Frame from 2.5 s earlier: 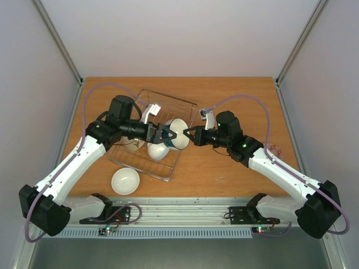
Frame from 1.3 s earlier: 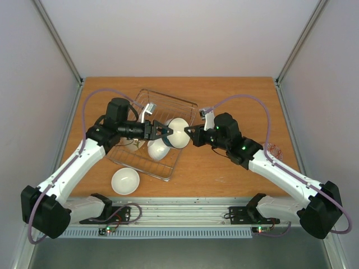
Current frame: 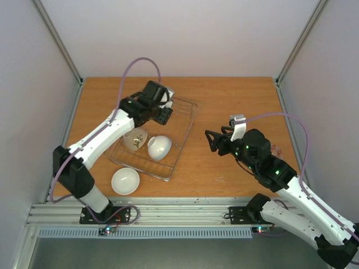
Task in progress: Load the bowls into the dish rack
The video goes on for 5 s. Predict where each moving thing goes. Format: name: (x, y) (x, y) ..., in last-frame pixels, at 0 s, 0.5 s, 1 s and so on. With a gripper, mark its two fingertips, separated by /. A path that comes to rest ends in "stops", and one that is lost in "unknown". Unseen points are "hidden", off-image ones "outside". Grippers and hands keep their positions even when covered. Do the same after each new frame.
teal and white bowl: hidden (154, 99) (152, 101) (149, 107) (148, 109) (149, 109) (151, 112) (154, 114) stops
robot's left gripper: (156, 105)/(169, 113) (154, 96)/(162, 106) (151, 99)/(159, 109) (146, 104)/(153, 115) (147, 106)/(154, 116) (147, 105)/(156, 117) (151, 108)/(162, 123) (155, 98)/(170, 113) (128, 89)/(149, 100) (117, 113)/(138, 127) (111, 116)/(132, 128)
robot's right gripper: (204, 130)/(220, 120) (207, 137)/(223, 127) (210, 137)/(226, 128) (210, 136)/(226, 128) (211, 136)/(227, 129) (212, 136)/(228, 129) (213, 136)/(230, 129) (208, 138)/(224, 131) (189, 143)/(200, 135) (149, 178)/(154, 168) (135, 192)/(139, 183)

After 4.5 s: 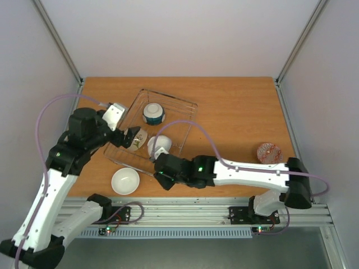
orange bowl with white interior: (125, 181) (125, 181) (125, 181) (124, 181) (129, 180) (131, 180) (131, 179) (131, 179) (131, 182) (132, 188) (131, 187)
plain white bowl: (159, 147) (159, 147) (160, 146) (161, 143) (163, 141) stops
robot's left gripper: (119, 113)/(139, 127) (111, 116)/(132, 128) (111, 117)/(132, 129) (110, 118)/(132, 130) (112, 120)/(133, 131) (114, 120)/(135, 133) (115, 122)/(135, 134) (115, 123)/(135, 136) stops
robot's right gripper: (151, 176)/(156, 166) (136, 192)/(140, 183) (133, 187)/(138, 178) (126, 179)/(130, 172) (127, 178)/(131, 171) (130, 181)/(133, 174) (133, 180)/(137, 172) (135, 182)/(139, 175) (135, 185)/(139, 179) stops

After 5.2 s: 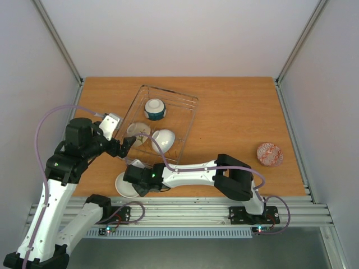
orange bowl with white interior: (129, 184) (128, 193) (135, 189) (155, 174) (158, 151) (164, 143) (156, 144) (152, 145) (151, 145) (146, 138) (145, 137)
robot's left gripper: (115, 125)/(135, 137) (115, 125)/(135, 137) (118, 125)/(137, 138) (128, 122)/(143, 139) (125, 127)/(140, 140) (131, 130)/(140, 142) (132, 132)/(141, 143) (134, 133)/(141, 144) (136, 134)/(142, 145) (137, 136)/(141, 144) (136, 135)/(140, 142)
robot's right gripper: (135, 185)/(137, 181) (132, 184)/(133, 183) (140, 180)/(140, 180) (160, 162)/(160, 161) (168, 137)/(168, 137) (172, 133)/(173, 133) (162, 133)/(163, 133) (160, 135)/(161, 135) (159, 135)/(159, 134) (155, 127)/(155, 127) (153, 129)/(156, 123)

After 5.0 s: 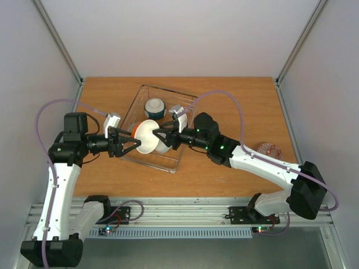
orange bowl with white interior: (145, 137) (144, 123) (164, 111) (174, 102) hidden hidden hidden hidden (175, 112) stops
robot's left gripper: (136, 135)/(140, 142) (135, 123)/(144, 128) (156, 106)/(167, 114) (168, 102)/(178, 112) (171, 102)/(179, 112) (171, 102)/(178, 112) (170, 103)/(177, 113) (172, 105)/(182, 120) (174, 106)/(185, 121) (172, 93)/(186, 108) (172, 97)/(187, 112)
robot's right gripper: (153, 130)/(158, 121) (181, 120)/(195, 111) (203, 133)/(218, 125) (206, 138)/(220, 130) (205, 139)/(220, 131) (205, 140)/(219, 132) (206, 140)/(220, 132) (207, 139)/(222, 131) (209, 138)/(224, 131) (235, 138)/(253, 137) (240, 141)/(252, 142)

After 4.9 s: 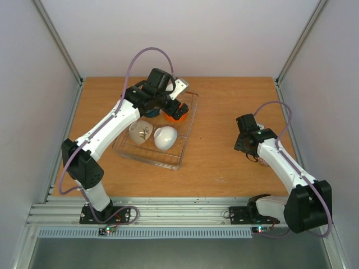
red patterned bowl: (270, 154) (270, 154) (271, 158) (271, 160) (261, 156) (240, 151) (227, 147) (217, 145) stops
robot's left gripper: (172, 95)/(187, 109) (172, 101)/(187, 115) (171, 100)/(186, 115) (170, 101)/(185, 116) (170, 102)/(185, 116) (171, 103)/(186, 118) stops
robot's right gripper: (238, 141)/(251, 141) (246, 143)/(259, 145) (257, 147)/(261, 148) (260, 146)/(260, 146) (250, 141)/(250, 141) (225, 135)/(225, 135) (210, 139)/(210, 139) (203, 140)/(207, 139) (208, 137)/(217, 135) (219, 147)/(227, 145) (219, 146)/(228, 145)

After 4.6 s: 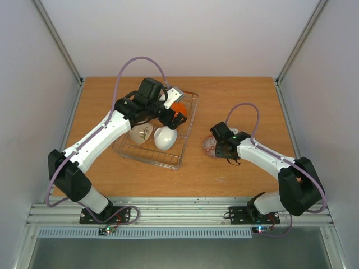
red patterned bowl: (215, 146) (215, 146) (215, 146) (215, 146) (215, 146) (215, 146) (215, 146) (212, 147) (202, 125) (205, 134) (206, 136)
robot's left gripper: (172, 105)/(186, 119) (175, 108)/(189, 122) (198, 133)/(208, 151) (203, 129)/(212, 145) (207, 131)/(213, 143) (208, 137)/(208, 138) (206, 137)/(209, 142) (209, 139)/(209, 139) (195, 117)/(195, 117) (200, 128)/(200, 128) (201, 130)/(201, 130)
robot's right gripper: (218, 148)/(226, 146) (221, 144)/(230, 143) (235, 147)/(245, 148) (233, 151)/(244, 151) (239, 152)/(250, 153) (239, 153)/(250, 154) (240, 154)/(250, 155) (238, 154)/(250, 155) (218, 148)/(232, 145) (203, 135)/(216, 129) (208, 130)/(221, 124)

